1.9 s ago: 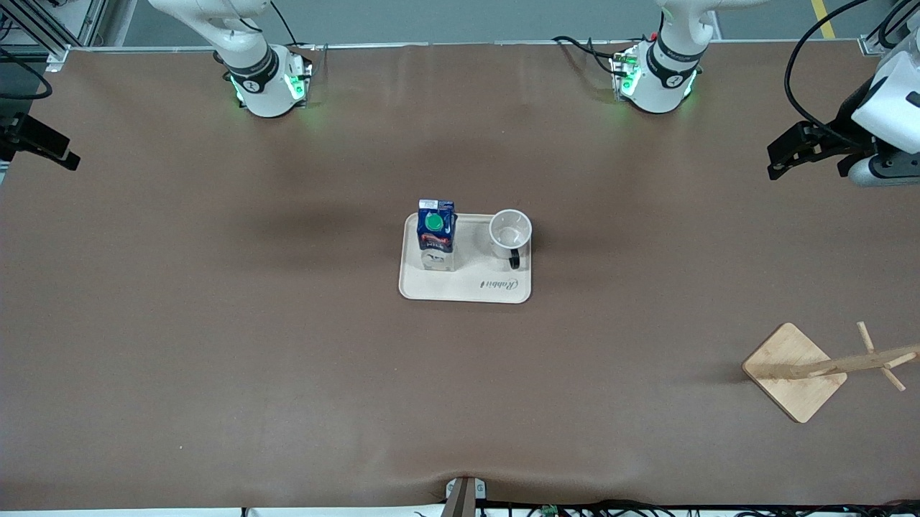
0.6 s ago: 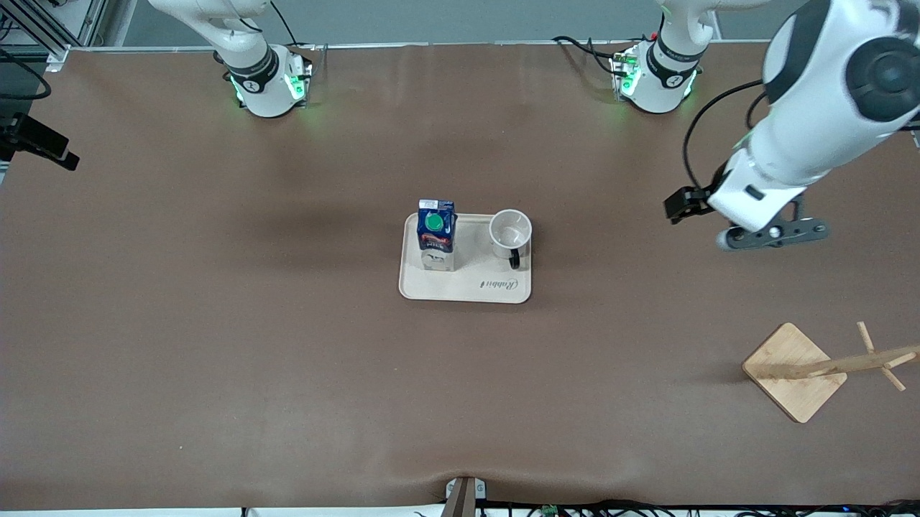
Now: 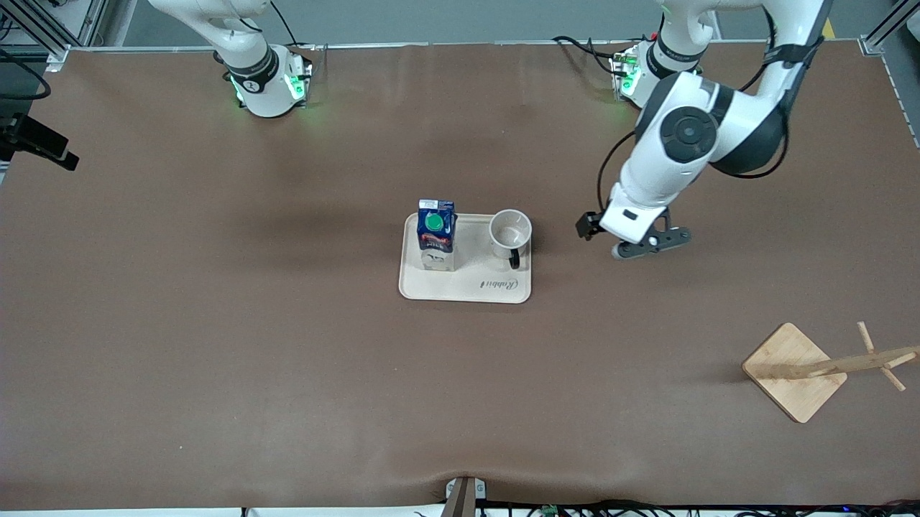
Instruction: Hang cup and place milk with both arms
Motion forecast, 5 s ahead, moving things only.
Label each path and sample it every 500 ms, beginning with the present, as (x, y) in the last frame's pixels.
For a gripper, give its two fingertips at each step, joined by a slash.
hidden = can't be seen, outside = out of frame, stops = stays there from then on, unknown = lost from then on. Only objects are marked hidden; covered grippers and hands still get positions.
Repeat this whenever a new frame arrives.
white smiley mug: (510, 234) (510, 234) (509, 235) (508, 235) (534, 248) (597, 277) (661, 307) (745, 312) (833, 312) (850, 312) (860, 320)
robot's left gripper: (588, 235)/(629, 225) (531, 223)/(564, 216) (513, 219)/(538, 214) (519, 217)/(525, 216) (529, 240)/(532, 239) (564, 260)/(566, 259) (669, 284)/(672, 282) (760, 294)/(761, 291) (845, 283)/(847, 281) (860, 284)/(860, 281) (866, 291)/(867, 288)
robot's right gripper: (15, 156)/(74, 165) (14, 156)/(73, 165) (14, 156)/(73, 165) (14, 156)/(73, 165) (28, 162)/(86, 169) (48, 174)/(104, 179) (162, 205)/(214, 201) (303, 217)/(352, 217) (392, 218)/(437, 215) (410, 220)/(453, 216) (415, 223)/(457, 219)

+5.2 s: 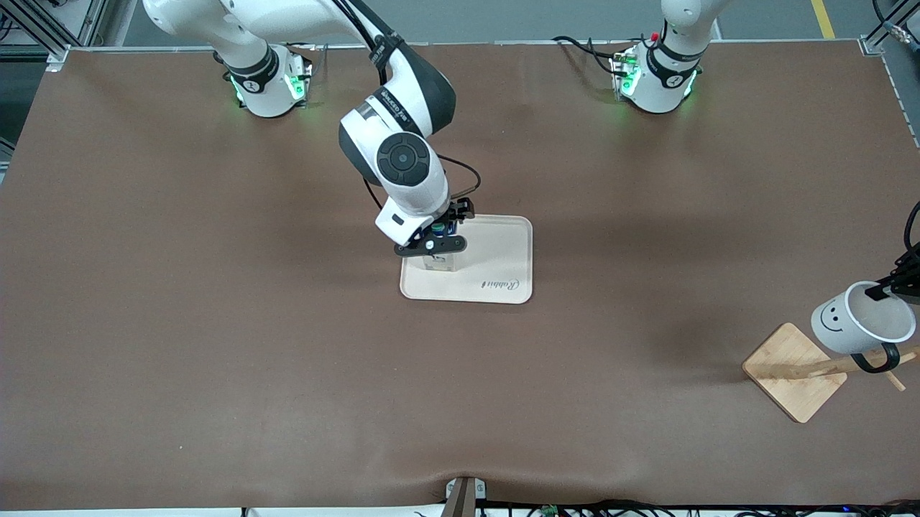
white smiley mug: (862, 323) (865, 327) (872, 329) (876, 363) (871, 373) (860, 356) stops
blue and white milk carton: (437, 236) (437, 236) (441, 237) (398, 234) (329, 241) (231, 253) (179, 254) stops
robot's left gripper: (870, 295)/(871, 292) (873, 300)/(873, 297) (883, 301)/(883, 298) (889, 302)/(889, 296) (887, 314)/(892, 284) (835, 292)/(875, 265) (789, 245)/(841, 227) (783, 218)/(844, 208) (775, 207)/(838, 197) (779, 177)/(841, 169) (765, 162)/(827, 156)
robot's right gripper: (417, 224)/(459, 220) (418, 224)/(460, 221) (428, 224)/(459, 222) (408, 219)/(441, 220) (308, 221)/(342, 228) (198, 246)/(229, 249) (130, 246)/(157, 246) (148, 245)/(173, 245) (153, 244)/(177, 244) stops

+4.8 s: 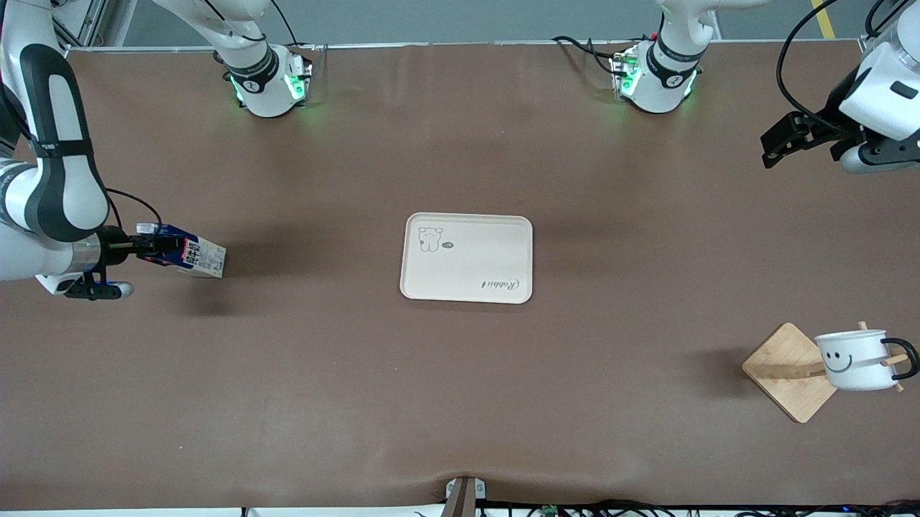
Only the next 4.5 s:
robot's left gripper: (768, 163)/(830, 157) (765, 168)/(826, 162) (764, 170)/(826, 164) (764, 170)/(825, 165) (763, 171)/(824, 165) (762, 173)/(823, 168) (761, 174)/(822, 169) (761, 174)/(822, 169) stops
robot's right gripper: (151, 242)/(180, 242) (152, 240)/(182, 241) (152, 239)/(185, 239) (152, 238)/(186, 238) (137, 242)/(173, 241) (85, 277)/(129, 273) (26, 221)/(80, 212) (17, 141)/(80, 133) (16, 152)/(79, 144) (9, 154)/(73, 145)

